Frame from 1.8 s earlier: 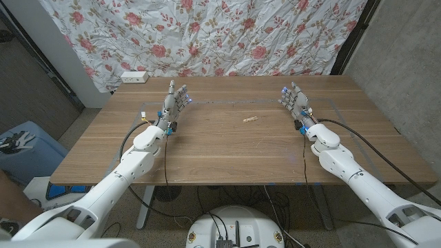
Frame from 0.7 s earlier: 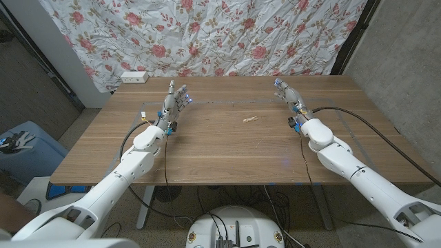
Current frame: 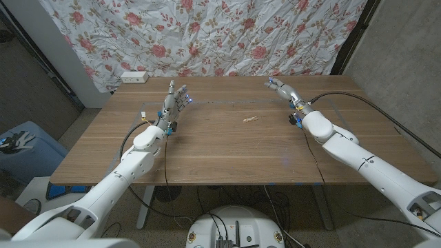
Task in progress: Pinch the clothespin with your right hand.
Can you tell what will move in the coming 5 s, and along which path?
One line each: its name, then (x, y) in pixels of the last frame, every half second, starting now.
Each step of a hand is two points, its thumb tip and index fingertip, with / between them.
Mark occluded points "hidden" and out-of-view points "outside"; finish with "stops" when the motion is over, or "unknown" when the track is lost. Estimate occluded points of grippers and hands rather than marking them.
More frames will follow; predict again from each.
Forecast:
right robot hand: (265, 84)/(269, 79) (256, 92)/(262, 81) (252, 97)/(255, 83) (252, 100)/(251, 86) (252, 104)/(249, 90) (252, 110)/(249, 95) (253, 115)/(249, 100) (254, 119)/(250, 106) (255, 122)/(250, 110) (254, 122)/(249, 114) (254, 121)/(249, 115)

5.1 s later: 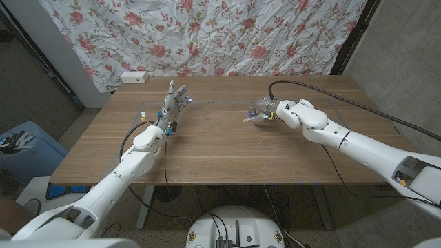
wooden clothespin: (250, 119) (250, 119) (250, 119) (250, 119) (250, 119) (250, 119) (250, 119) (249, 119) (249, 117) (250, 113) (250, 109)
right robot hand: (254, 121)/(249, 116) (254, 121)/(250, 116) (254, 121)/(250, 117) (254, 121)/(251, 117) (254, 120)/(251, 117) (254, 120)/(252, 117) (254, 120)/(252, 117) (254, 120)/(252, 117) (254, 118)/(252, 115) (254, 114)/(252, 111) (255, 110)/(253, 107)

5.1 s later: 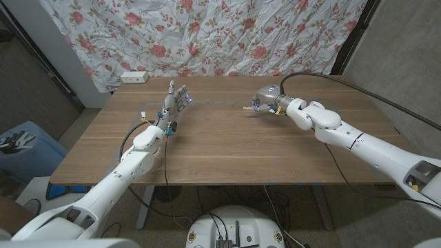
wooden clothespin: (250, 108) (250, 106) (250, 105) (251, 104) (253, 103) (255, 103) (256, 103) stops
right robot hand: (255, 110)/(254, 106) (254, 108)/(253, 104) (254, 106)/(253, 103) (256, 106)/(255, 103) (258, 107)/(257, 104) (260, 108)/(259, 104) stops

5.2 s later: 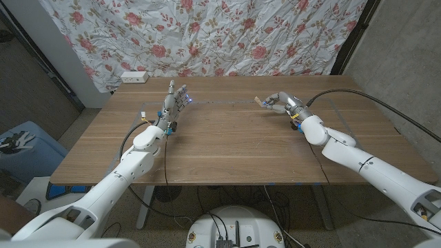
wooden clothespin: (259, 102) (259, 102) (259, 101) (259, 102) (259, 102) (260, 101) (260, 102) (260, 102) (259, 104) (256, 106) (253, 110)

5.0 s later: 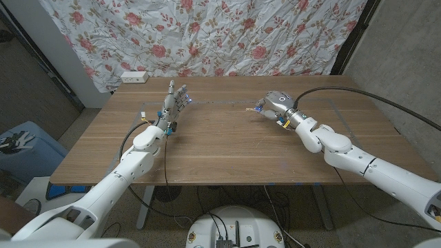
wooden clothespin: (253, 110) (251, 115) (249, 120) (248, 123) (247, 126) (246, 128) (244, 130) stops
right robot hand: (259, 112)/(256, 109) (256, 116)/(254, 113) (254, 120)/(251, 118) (253, 123)/(250, 121) (252, 126)/(250, 123) (250, 128)/(248, 126) (249, 131)/(247, 128) (247, 133)/(245, 129) (246, 133)/(243, 127) (245, 133)/(241, 123) (244, 128)/(244, 116)

